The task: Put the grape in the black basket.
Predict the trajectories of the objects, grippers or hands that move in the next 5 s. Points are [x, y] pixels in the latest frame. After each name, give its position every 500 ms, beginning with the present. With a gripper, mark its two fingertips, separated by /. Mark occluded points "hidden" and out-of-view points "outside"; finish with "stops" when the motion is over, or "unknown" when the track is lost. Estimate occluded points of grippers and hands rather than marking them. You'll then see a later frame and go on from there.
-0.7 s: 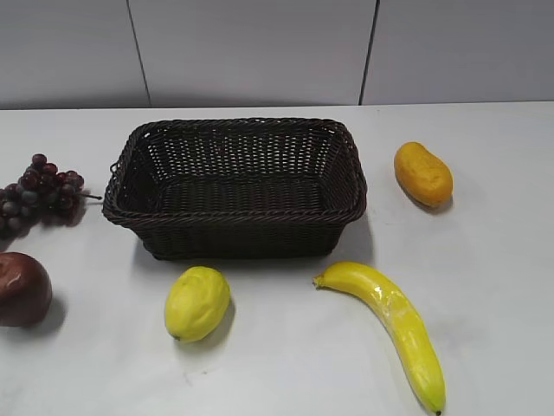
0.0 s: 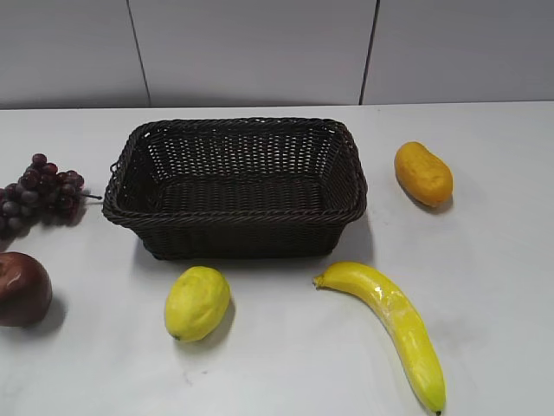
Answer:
dark purple grape bunch: [37, 196] [37, 196] [37, 196] [37, 196] [37, 196] [38, 192] [39, 185] [39, 182] [37, 178] [24, 109] [85, 55]
robot's left gripper: outside outside outside outside outside outside/[12, 212] outside/[34, 209] outside/[35, 215] [4, 206]/[27, 212] outside outside

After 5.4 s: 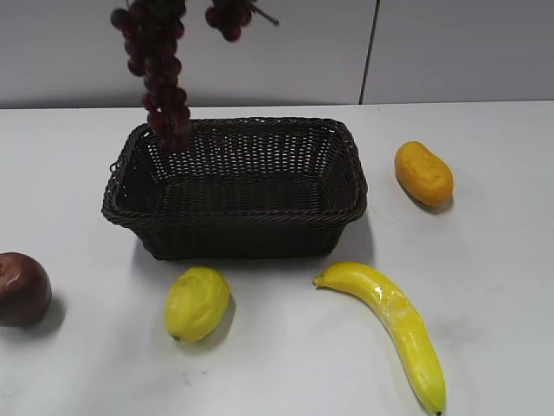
dark purple grape bunch: [176, 56] [205, 123] [211, 182] stops
robot's left gripper: outside [198, 124]/[218, 130] [190, 102]/[232, 115] [113, 10]/[164, 23] outside outside stops

